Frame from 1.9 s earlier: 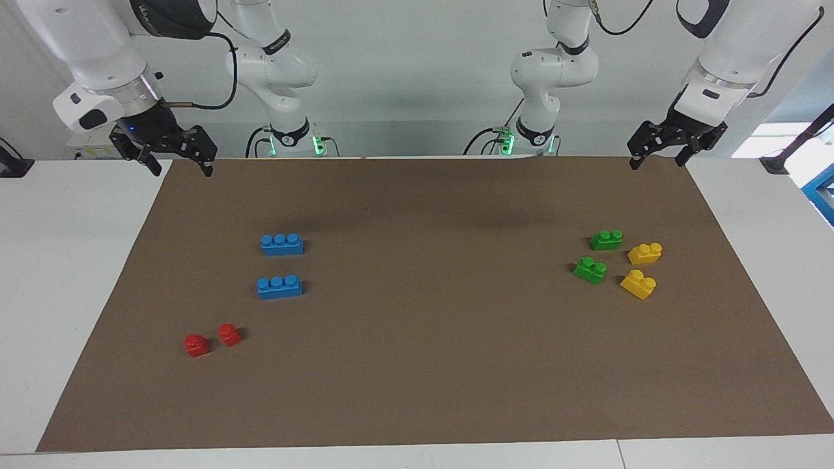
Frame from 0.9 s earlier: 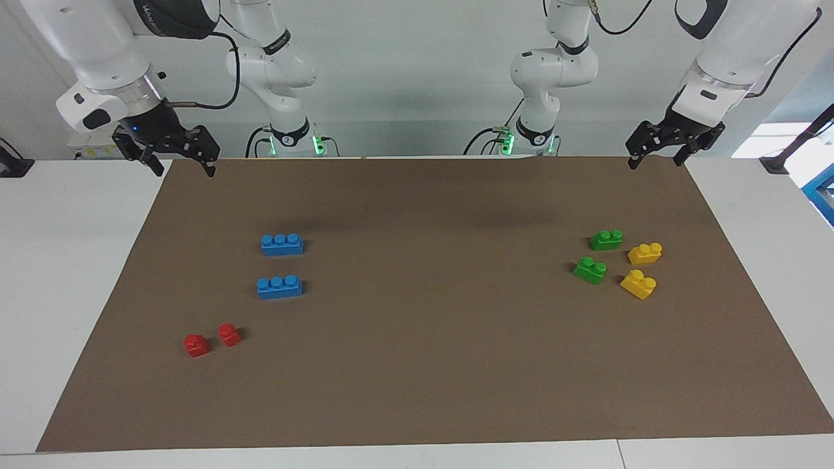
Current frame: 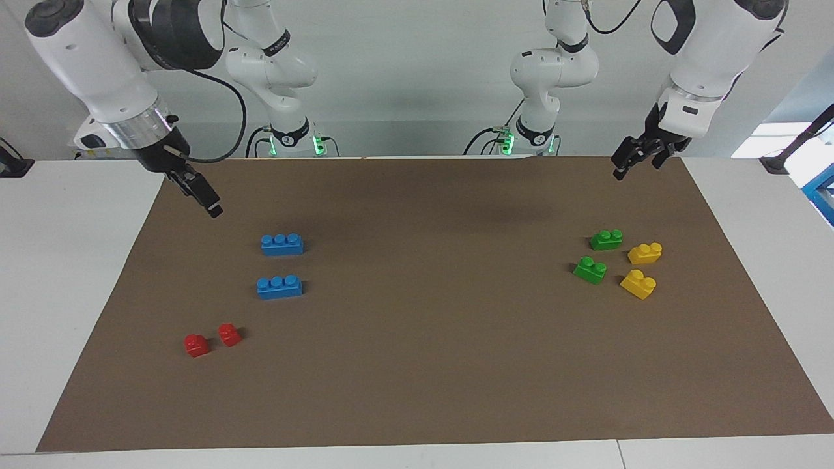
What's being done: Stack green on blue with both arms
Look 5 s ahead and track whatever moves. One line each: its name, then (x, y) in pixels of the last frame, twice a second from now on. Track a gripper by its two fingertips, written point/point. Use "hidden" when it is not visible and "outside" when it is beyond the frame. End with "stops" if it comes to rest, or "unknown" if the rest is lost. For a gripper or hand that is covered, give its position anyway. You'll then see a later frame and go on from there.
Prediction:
robot's left gripper: (620, 177)/(655, 166) (602, 207)/(617, 184) (595, 249)/(602, 223) (595, 268)/(601, 241) (591, 278)/(596, 251) (589, 285)/(594, 258) (593, 285)/(598, 259) (593, 280)/(595, 267) (595, 280)/(597, 270) (605, 283)/(606, 272) (592, 269)/(590, 257)
robot's right gripper: (191, 193)/(216, 213) (217, 217)/(227, 248) (234, 238)/(234, 273) (241, 252)/(238, 287) (252, 258)/(248, 293) (264, 260)/(260, 294) (266, 266)/(263, 298) (271, 270)/(269, 302) (273, 272)/(274, 303) stops

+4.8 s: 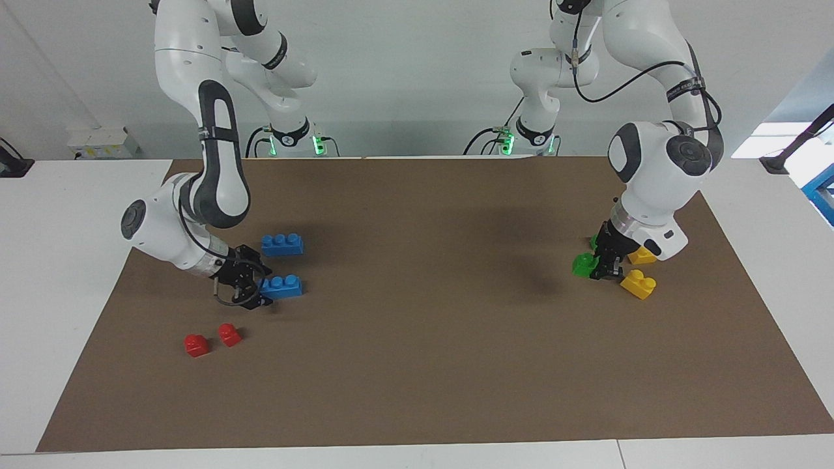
long blue brick: (280, 287) (282, 282) (311, 273) (379, 262) (434, 255) stops
green brick: (588, 266) (588, 245) (587, 238) (587, 232) (581, 227) (554, 222) (524, 219) (491, 218) (464, 220) (448, 229) (442, 239)
robot's left gripper: (595, 277)/(594, 265) (597, 256)/(594, 243) (596, 249)/(593, 237) (596, 247)/(593, 235) (595, 238)/(592, 226) (565, 235)/(561, 222) (536, 231)/(533, 219) (497, 228)/(495, 217) (474, 231)/(472, 221) (451, 239)/(450, 229) (450, 249)/(449, 239)
robot's right gripper: (269, 275)/(270, 303) (273, 282)/(275, 293) (299, 273)/(300, 286) (388, 256)/(389, 268) (424, 255)/(424, 266) (430, 255)/(429, 266) stops

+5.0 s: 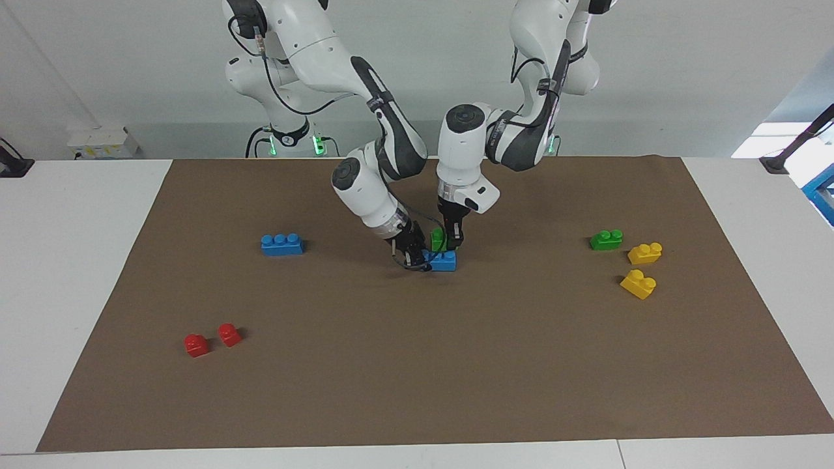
robot's left gripper: (451, 250)/(449, 240) (450, 255)/(448, 245) (450, 261)/(448, 251) (451, 263)/(448, 250) (467, 259)/(462, 231) (504, 244)/(502, 216) (566, 229)/(571, 200) (609, 211)/(631, 190) (613, 196)/(646, 182) (632, 176)/(671, 169) (632, 177)/(674, 174)
robot's right gripper: (429, 259)/(429, 270) (429, 259)/(429, 270) (429, 259)/(430, 269) (429, 259)/(430, 269) (424, 251)/(424, 276) (414, 254)/(414, 282) (368, 261)/(366, 292) (302, 252)/(313, 276) (246, 222)/(277, 234) (210, 178)/(251, 181) (192, 154)/(237, 155)

